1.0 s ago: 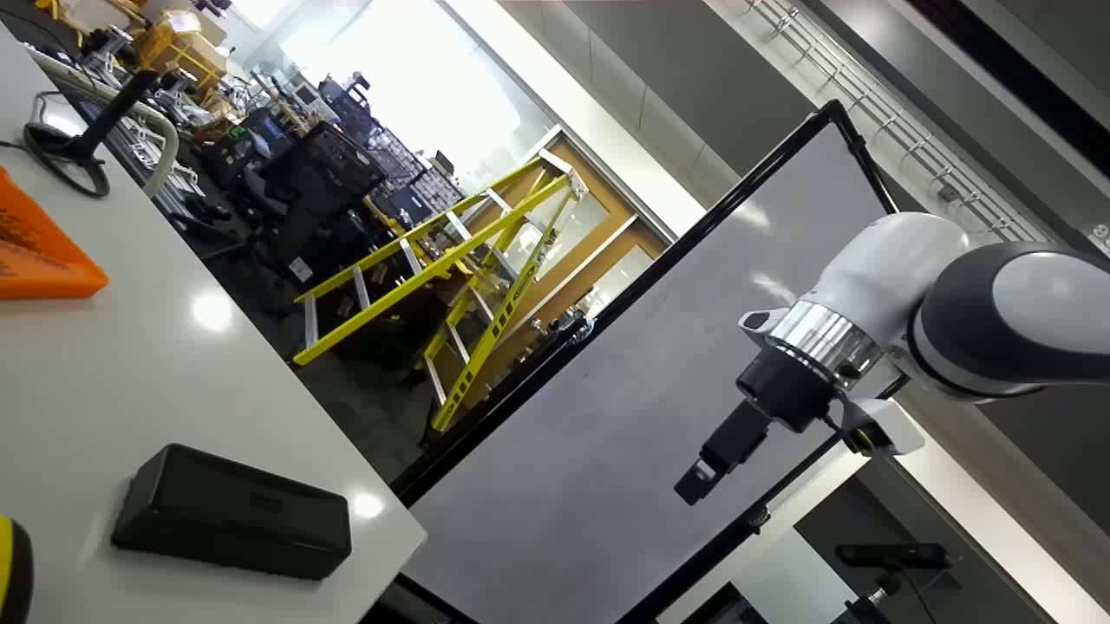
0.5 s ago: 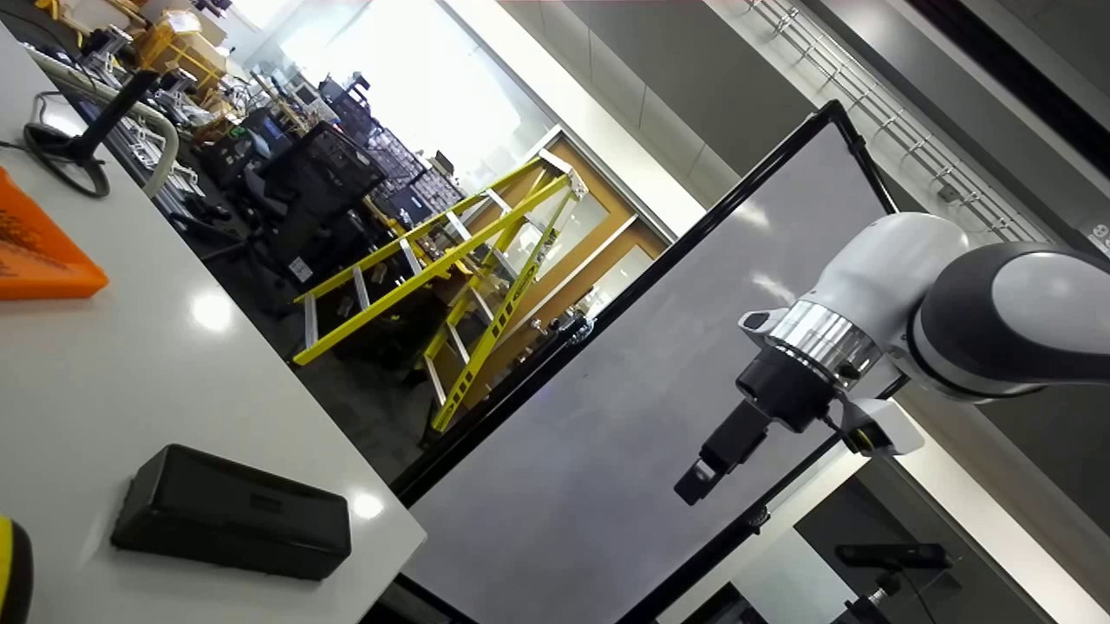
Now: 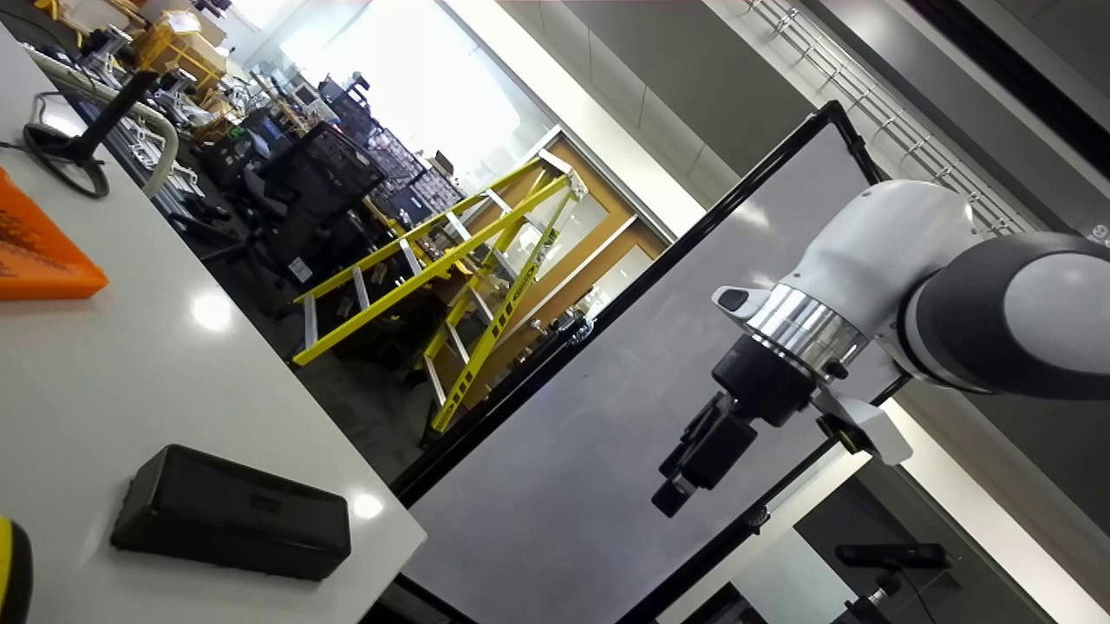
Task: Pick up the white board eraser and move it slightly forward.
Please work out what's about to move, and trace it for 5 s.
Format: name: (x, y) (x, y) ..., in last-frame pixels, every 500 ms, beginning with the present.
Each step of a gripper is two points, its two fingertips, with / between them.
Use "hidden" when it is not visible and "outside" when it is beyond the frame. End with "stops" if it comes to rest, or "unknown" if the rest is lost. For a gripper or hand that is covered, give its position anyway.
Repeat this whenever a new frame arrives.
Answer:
black whiteboard eraser: (234, 511) (234, 511) (234, 511) (234, 511) (234, 511) (234, 511) (234, 511) (234, 518) (290, 431) (357, 338) (318, 324)
gripper: (664, 476)/(660, 507) (582, 428)/(586, 486) (572, 408)/(582, 470) (494, 385)/(501, 466) (351, 399)/(365, 512) (296, 418)/(306, 535) (266, 444)/(276, 565) (249, 486)/(254, 557) (308, 399)/(298, 452) (382, 327)/(360, 347) (333, 318)/(294, 313)

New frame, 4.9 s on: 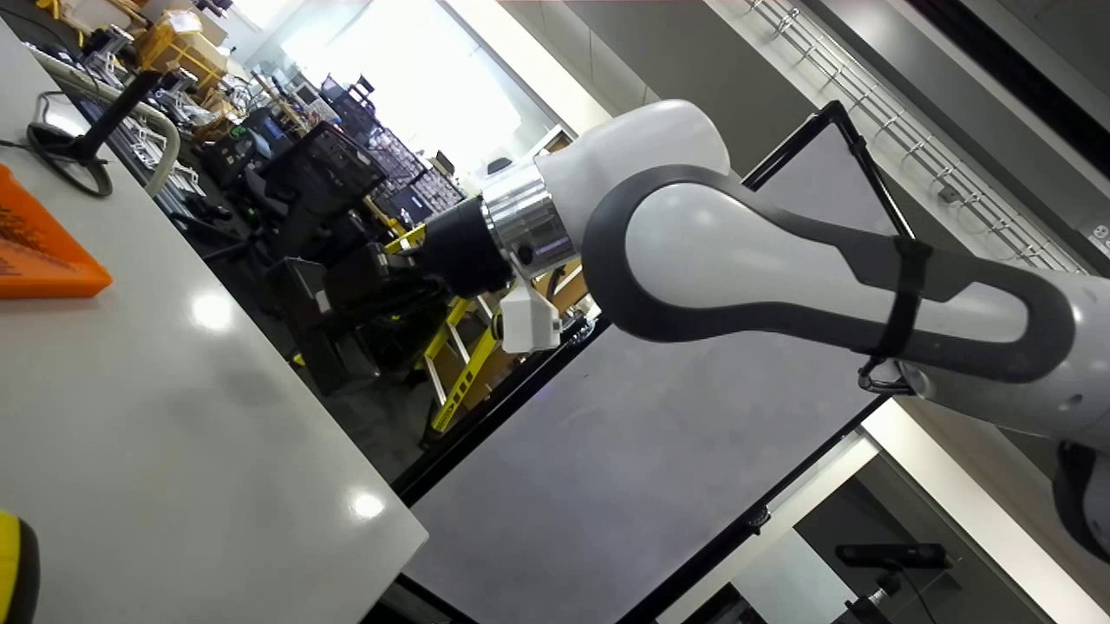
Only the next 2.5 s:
black whiteboard eraser: (324, 324) (274, 323) (223, 321) (196, 321) stops
gripper: (339, 323)/(301, 322) (292, 299)/(244, 281) (257, 302)/(181, 275) (238, 272)/(121, 229) (231, 274)/(71, 237) (283, 296)/(130, 278)

